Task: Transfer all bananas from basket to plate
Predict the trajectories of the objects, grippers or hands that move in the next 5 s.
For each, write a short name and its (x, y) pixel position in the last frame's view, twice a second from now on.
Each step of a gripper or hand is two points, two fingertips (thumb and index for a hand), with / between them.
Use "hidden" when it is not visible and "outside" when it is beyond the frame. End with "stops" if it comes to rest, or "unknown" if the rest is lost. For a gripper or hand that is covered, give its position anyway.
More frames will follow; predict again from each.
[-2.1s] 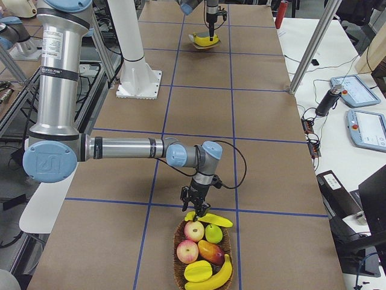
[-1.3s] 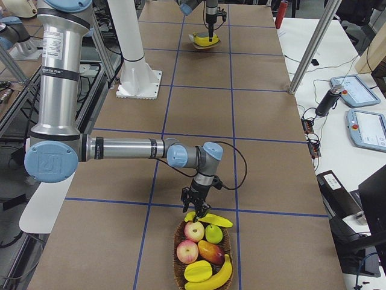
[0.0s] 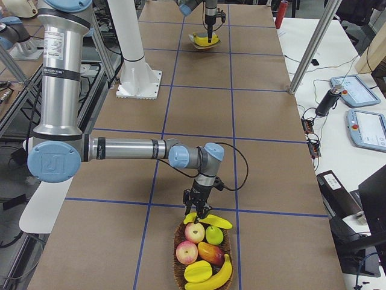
slender yellow banana: (209, 221) (211, 220) (215, 217) (235, 201) (257, 180) (247, 142) (236, 104) (226, 78) (218, 61) (213, 52) (211, 50)
robot's left gripper: (210, 38)/(210, 44) (210, 38)/(210, 44) (210, 39)/(210, 45) (210, 39)/(210, 45) (212, 41)/(212, 47) (214, 43)/(214, 48) (218, 44)/(219, 48) (219, 46)/(221, 45) (218, 45)/(220, 41) (217, 46)/(219, 40) (216, 48)/(218, 43)
robot's right gripper: (187, 214)/(195, 223) (189, 216)/(195, 222) (193, 214)/(199, 219) (202, 213)/(208, 218) (232, 185)/(239, 189) (243, 134)/(249, 138) (227, 99)/(230, 102) (213, 73)/(215, 78) (204, 55)/(206, 60) (198, 49)/(201, 54) (196, 46)/(199, 51)

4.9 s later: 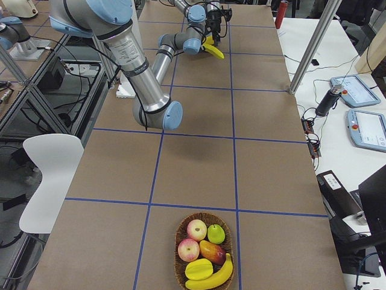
slender yellow banana: (211, 50) (211, 50) (211, 50) (211, 50) (212, 51) (212, 51) (215, 47) (218, 42) (210, 31) (207, 25) (207, 25)
robot's left gripper: (217, 47)/(219, 42) (213, 50)/(214, 45) (209, 53)/(211, 49) (207, 56)/(208, 53) (205, 56)/(206, 54) (205, 57)/(206, 55) (209, 55)/(211, 54) (213, 47)/(215, 46) (208, 35)/(210, 34) (205, 33)/(207, 32) (206, 31)/(208, 30)
robot's right gripper: (196, 46)/(199, 51) (196, 45)/(199, 50) (196, 45)/(199, 50) (196, 45)/(199, 50) (196, 46)/(198, 51) (194, 40)/(199, 53) (197, 41)/(201, 55) (209, 51)/(212, 67) (215, 59)/(217, 74) (215, 61)/(218, 76) (214, 63)/(216, 77)

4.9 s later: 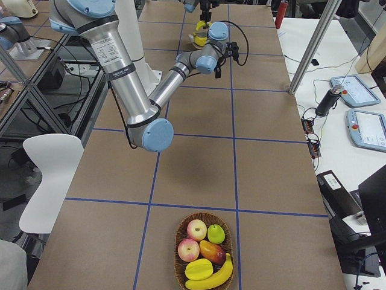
slender yellow banana: (207, 25) (207, 25) (207, 26) (207, 26) (209, 28) (211, 30) (213, 33) stops
human hand: outside outside outside (41, 199)/(45, 206) (38, 207)/(43, 213) (34, 215)/(41, 220) (31, 223)/(39, 228) (27, 217)/(33, 223) (19, 218)/(26, 224) (11, 222)/(18, 228) (10, 223)/(17, 228)
robot's left gripper: (205, 31)/(208, 30) (207, 32)/(209, 31) (206, 31)/(209, 30) (206, 32)/(208, 31) (205, 32)/(207, 31) (204, 31)/(208, 29) (204, 31)/(208, 29) (203, 30)/(208, 27) (211, 26)/(215, 22) (220, 26)/(225, 22) (224, 26)/(229, 23)
robot's right gripper: (214, 62)/(217, 77) (213, 64)/(216, 78) (213, 65)/(215, 79) (213, 67)/(215, 81) (212, 68)/(215, 82) (212, 69)/(215, 83) (212, 69)/(215, 83) (215, 69)/(217, 83) (227, 84)/(231, 98) (238, 126)/(245, 142) (241, 187)/(251, 207)

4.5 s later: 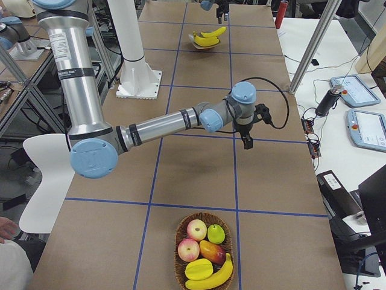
human hand: (11, 222)/(18, 228) (10, 223)/(17, 228) (9, 225)/(16, 228) (9, 224)/(16, 227) (11, 214)/(17, 218) (13, 205)/(17, 210) outside outside outside outside outside
robot's left gripper: (220, 26)/(225, 22) (224, 26)/(229, 23) (224, 29)/(229, 25) (224, 30)/(229, 27) (224, 32)/(229, 29) (223, 34)/(228, 31) (223, 35)/(227, 32) stops
robot's right gripper: (238, 124)/(245, 140) (241, 186)/(251, 205) (235, 227)/(248, 248) (230, 242)/(240, 264) (228, 238)/(237, 258) (226, 246)/(235, 267) (225, 252)/(233, 273) (228, 256)/(236, 276) (228, 258)/(236, 277) (225, 261)/(231, 279) (224, 266)/(228, 278)

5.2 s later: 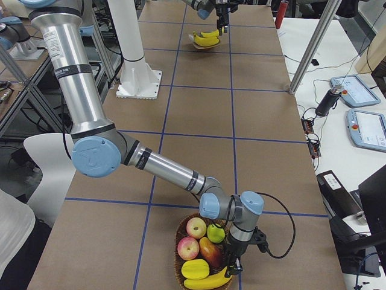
large curved yellow banana: (210, 281) (215, 280) (219, 280) (228, 268) (241, 246) (255, 223) hidden hidden hidden hidden (224, 65)
robot's left gripper: (221, 37)/(226, 34) (221, 37)/(226, 34) (221, 38)/(225, 35) (221, 38)/(225, 36) (221, 39)/(225, 37) (221, 39)/(225, 37) (221, 39)/(225, 36) (221, 38)/(226, 36) (223, 38)/(227, 34) (214, 44)/(217, 37) (201, 48)/(203, 39)
robot's right gripper: (224, 268)/(227, 276) (227, 267)/(229, 275) (233, 264)/(236, 271) (237, 266)/(240, 273) (241, 262)/(244, 271) (267, 221)/(270, 229) (279, 162)/(280, 169) (269, 116)/(269, 123) (257, 89)/(257, 96) (246, 71)/(246, 78) (240, 61)/(240, 68)

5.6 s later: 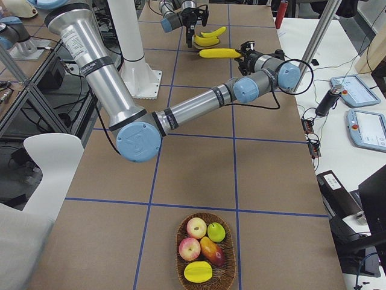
large curved yellow banana: (220, 53) (220, 54) (221, 56) (221, 56) (220, 55) (220, 55) (220, 55) (221, 56) (224, 59) (226, 61) (229, 63)
robot's left gripper: (191, 48)/(193, 36) (192, 46)/(195, 31) (205, 56)/(208, 40) (214, 62)/(218, 47) (215, 62)/(220, 46) (215, 63)/(221, 47) (217, 64)/(222, 50) (219, 64)/(222, 57) (219, 64)/(222, 57) (226, 66)/(229, 59) (228, 69)/(229, 66)
robot's right gripper: (237, 50)/(236, 58) (236, 50)/(235, 58) (237, 54)/(236, 61) (237, 54)/(236, 62) (237, 53)/(235, 61) (236, 53)/(235, 60) (236, 53)/(235, 61) (236, 54)/(235, 62) (239, 51)/(235, 70) (245, 55)/(243, 76) (260, 73)/(263, 94)

